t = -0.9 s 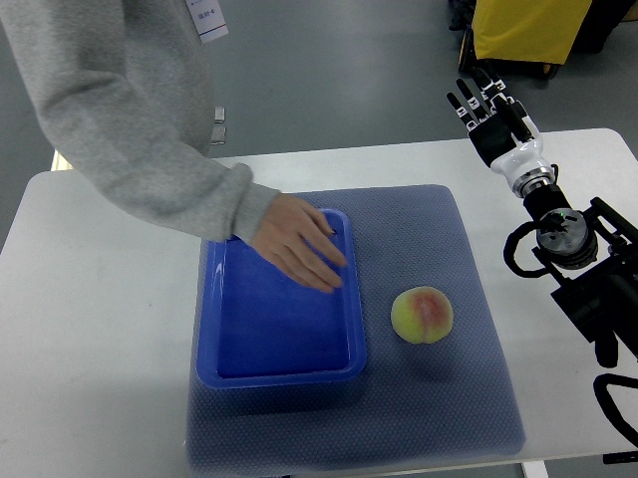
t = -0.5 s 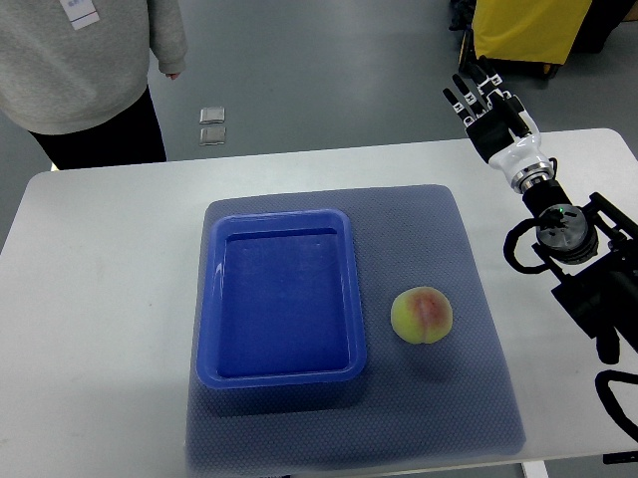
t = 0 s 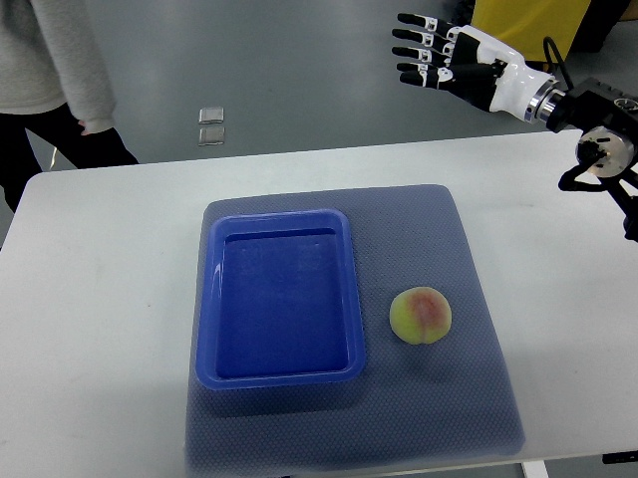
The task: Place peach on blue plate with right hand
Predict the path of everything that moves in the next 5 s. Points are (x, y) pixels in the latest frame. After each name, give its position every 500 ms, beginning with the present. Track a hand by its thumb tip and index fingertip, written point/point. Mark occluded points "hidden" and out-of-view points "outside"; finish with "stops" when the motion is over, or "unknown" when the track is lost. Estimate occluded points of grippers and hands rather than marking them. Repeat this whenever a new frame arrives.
yellow-red peach: (422, 315) (422, 315) (422, 315) (422, 315) (422, 315) (426, 244) (430, 172) (420, 112) (300, 186) (259, 271) (280, 277)
right robot hand, black and white: (427, 77)/(400, 78) (418, 194)/(371, 140) (449, 276)/(387, 227) (446, 307)/(391, 256) (443, 338)/(394, 286) (439, 270)/(393, 220) (435, 200)/(392, 154) (424, 144)/(379, 95) (301, 213)/(264, 171) (260, 295)/(229, 259) (284, 301)/(250, 266)

